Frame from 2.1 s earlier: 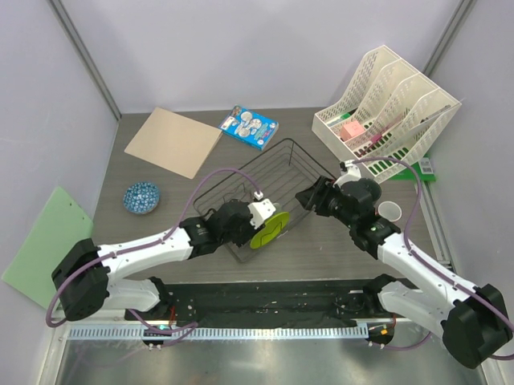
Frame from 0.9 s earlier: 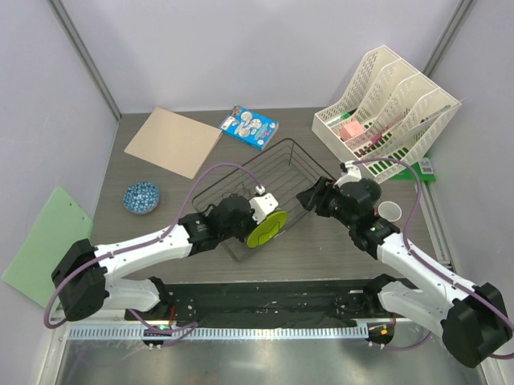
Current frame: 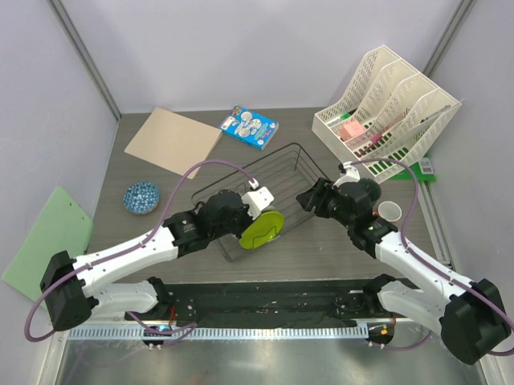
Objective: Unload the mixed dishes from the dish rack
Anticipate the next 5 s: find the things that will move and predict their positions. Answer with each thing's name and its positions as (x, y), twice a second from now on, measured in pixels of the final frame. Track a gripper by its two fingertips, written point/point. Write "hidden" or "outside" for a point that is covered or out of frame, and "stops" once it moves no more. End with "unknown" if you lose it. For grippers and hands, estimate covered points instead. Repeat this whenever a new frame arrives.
black wire dish rack: (262, 200) (262, 200) (260, 197) (259, 195) (259, 192) stops
lime green plate: (262, 229) (261, 229) (256, 226) (252, 223) (249, 219) stops
robot's left gripper: (253, 215)/(253, 216) (251, 215)/(252, 215) (244, 206)/(245, 206) (240, 200)/(240, 200) (237, 191)/(237, 191) (236, 186)/(236, 186) (234, 157)/(234, 157) (247, 158)/(248, 158) (250, 150)/(250, 150) stops
robot's right gripper: (298, 197)/(312, 200) (298, 197)/(312, 201) (298, 197)/(312, 200) (298, 196)/(311, 199) (298, 195)/(311, 199) (298, 195)/(311, 199) (297, 195)/(311, 198) (289, 182)/(302, 186) (295, 172)/(304, 176) (303, 170)/(309, 174) (305, 166)/(301, 170)

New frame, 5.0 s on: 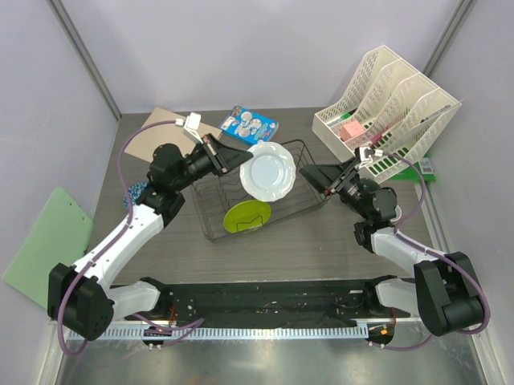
white scalloped plate: (267, 171) (267, 172) (267, 173) (267, 174) (266, 176) (260, 151) (241, 109) (247, 125) (258, 117) (256, 125) (259, 127)
robot's left gripper: (251, 153)/(251, 153) (252, 152)/(252, 152) (252, 152)/(252, 152) (253, 153)/(253, 153) (252, 154)/(252, 154) (191, 143)/(210, 132) (181, 180)/(203, 168) (182, 189)/(204, 176) (188, 192)/(211, 179) stops
robot's right gripper: (305, 165)/(301, 168) (295, 168)/(297, 169) (297, 170)/(303, 172) (286, 171)/(291, 173) (277, 175)/(277, 175) (276, 153)/(277, 154) (246, 106)/(248, 107) (257, 127)/(259, 128) (266, 121)/(268, 122) (263, 126)/(267, 129) (267, 129)/(274, 133)

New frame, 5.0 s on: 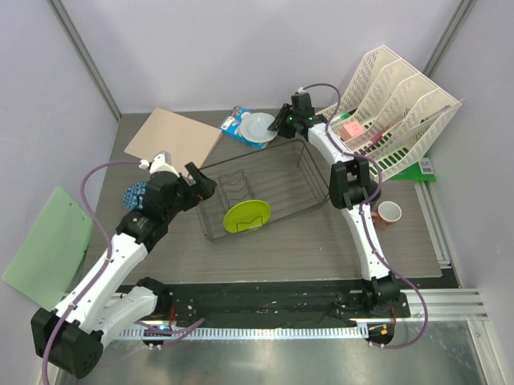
lime green plate: (247, 217) (247, 217) (247, 217) (247, 217) (247, 217) (247, 217) (247, 216) (248, 209) (252, 189) (267, 172) (274, 169)
robot's left gripper: (191, 194)/(214, 182) (192, 196)/(215, 184) (192, 196)/(215, 184) (210, 190)/(237, 190) (224, 197)/(234, 206) (232, 196)/(242, 207) (239, 206)/(240, 208) (235, 202)/(236, 203) (234, 179)/(235, 179) (245, 167)/(246, 167) (256, 165)/(257, 165)
robot's right gripper: (268, 130)/(275, 133) (273, 129)/(281, 133) (281, 123)/(283, 124) (291, 116)/(296, 119) (295, 135)/(299, 138) (302, 152)/(306, 155) (300, 159)/(304, 161) (299, 160)/(303, 163) (301, 160)/(306, 163) (299, 157)/(311, 161) (289, 168)/(296, 170)

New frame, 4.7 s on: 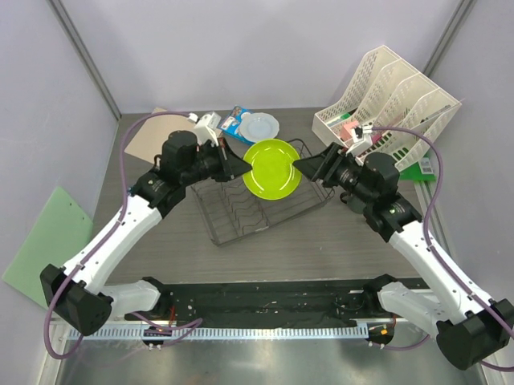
lime green plate: (271, 169) (276, 168) (281, 131) (277, 109) (264, 106) (259, 114) (261, 121) (264, 124) (266, 125) (267, 124) (263, 123)
robot's left gripper: (251, 166)/(251, 166) (255, 165)/(256, 165) (199, 161)/(227, 157) (202, 184)/(229, 180) (207, 190)/(234, 187) (210, 192)/(236, 189) stops
robot's right gripper: (295, 162)/(306, 165) (290, 169)/(290, 169) (299, 138)/(300, 139) (283, 108)/(284, 109) (271, 112)/(272, 113) (263, 119)/(264, 120) (269, 126)/(271, 127) (270, 126)/(275, 130) (277, 129)/(283, 133) (278, 126)/(280, 127) (274, 125)/(276, 126)

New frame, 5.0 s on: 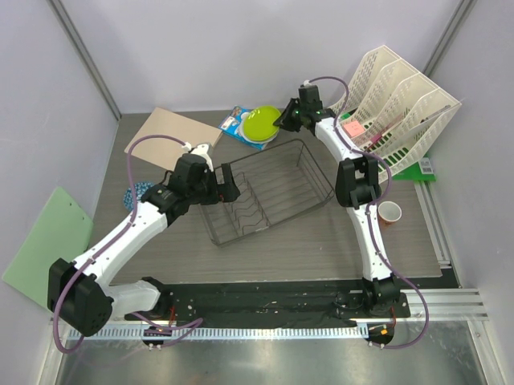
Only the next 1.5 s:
robot's right gripper: (273, 125)/(275, 126) (267, 125)/(273, 129) (272, 128)/(282, 133) (279, 130)/(291, 134)

